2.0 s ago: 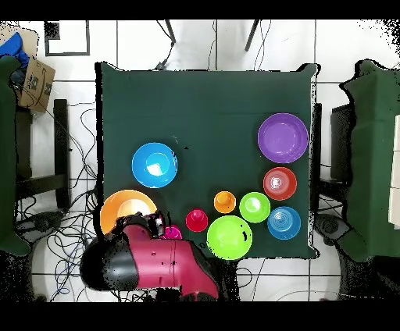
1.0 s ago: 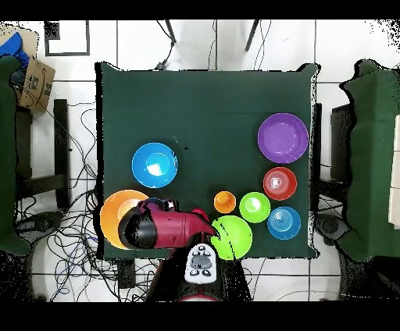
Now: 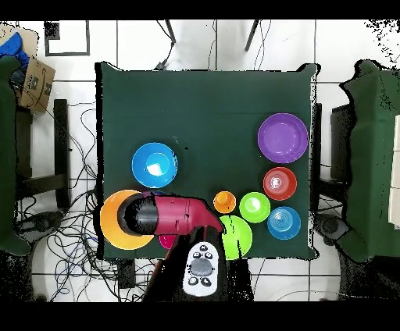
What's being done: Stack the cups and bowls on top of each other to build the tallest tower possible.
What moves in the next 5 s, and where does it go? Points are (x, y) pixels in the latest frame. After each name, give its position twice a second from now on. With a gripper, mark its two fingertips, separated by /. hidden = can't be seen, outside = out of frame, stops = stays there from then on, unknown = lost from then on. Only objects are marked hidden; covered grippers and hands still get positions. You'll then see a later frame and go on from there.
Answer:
gripper: (163, 199)/(175, 199) (161, 195)/(174, 195) (161, 195)/(174, 195) (164, 192)/(177, 192) (168, 190)/(180, 190) (171, 188)/(184, 189) (177, 184)/(190, 185) (180, 179)/(193, 181) (181, 176)/(194, 178) (186, 171)/(200, 173) (196, 170)/(209, 173)

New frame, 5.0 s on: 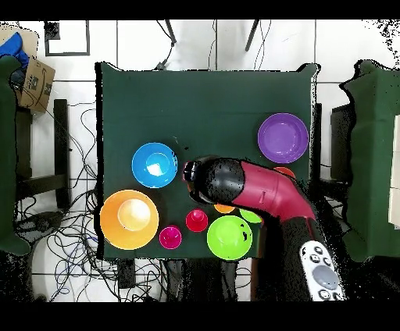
gripper: (200, 170)/(214, 172) (229, 171)/(242, 174) (241, 170)/(253, 172) (237, 161)/(249, 162) (236, 149)/(248, 150) (243, 148)/(255, 148) (255, 162)/(267, 163) (255, 172)/(268, 172) (252, 175)/(264, 175) (249, 173)/(261, 173) (246, 175)/(258, 174)

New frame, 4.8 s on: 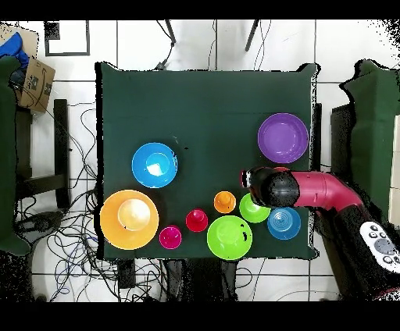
small red bowl: (280, 183) (280, 183) (280, 183) (280, 183) (280, 183) (280, 183) (280, 183) (280, 183) (278, 181) (269, 183) (264, 184)
gripper: (247, 174)/(259, 173) (245, 177)/(256, 176) (244, 180)/(256, 178) (250, 183)/(261, 181) (269, 184)/(282, 184) (277, 187)/(289, 187) (270, 185)/(282, 185) (264, 182)/(275, 181) (251, 180)/(262, 178) (245, 186)/(256, 184) (246, 188)/(256, 185)

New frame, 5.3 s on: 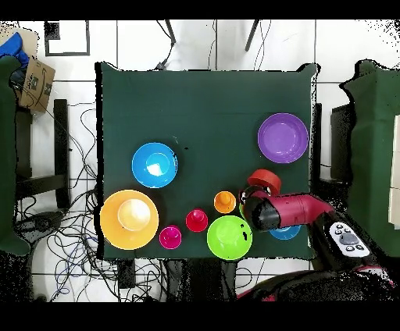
small red bowl: (264, 184) (266, 182) (274, 172) (269, 175) hidden (269, 173) stops
gripper: (246, 188)/(257, 185) (248, 188)/(258, 185) (261, 183)/(273, 181) (264, 163)/(277, 161) (250, 153)/(263, 151) (240, 155)/(252, 152) (232, 166)/(244, 163) (233, 172)/(244, 169) (227, 177)/(238, 174) (221, 175)/(233, 172) (218, 171)/(230, 168)

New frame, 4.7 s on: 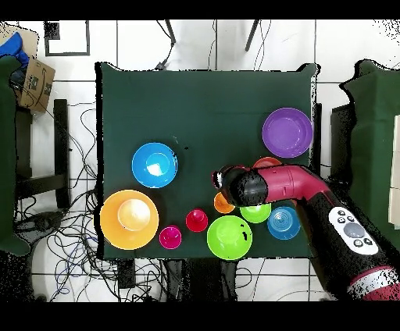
gripper: (220, 173)/(231, 170) (219, 170)/(231, 167) (225, 170)/(236, 167) (238, 166)/(251, 164) (250, 167)/(262, 165) (249, 168)/(261, 167) (243, 169)/(255, 168) (242, 170)/(253, 169) (241, 170)/(252, 168) (242, 170)/(253, 167) (245, 170)/(256, 167)

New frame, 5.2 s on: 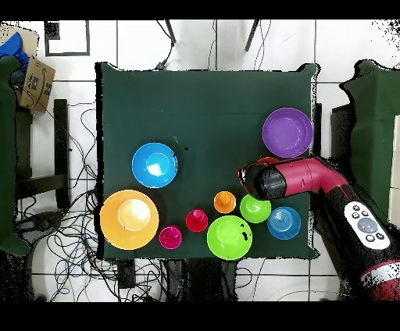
small red bowl: (269, 173) (269, 173) (269, 173) (269, 173) (269, 173) (269, 173) (268, 173) (269, 172) (268, 172) (253, 168) (229, 167)
gripper: (247, 170)/(255, 167) (253, 169)/(253, 169) (253, 168)/(253, 168) (248, 168)/(256, 166) (246, 171)/(257, 168) (244, 176)/(255, 173) (245, 181)/(256, 178) (252, 178)/(252, 178) (253, 175)/(253, 175) (240, 170)/(240, 170) (215, 167)/(215, 167)

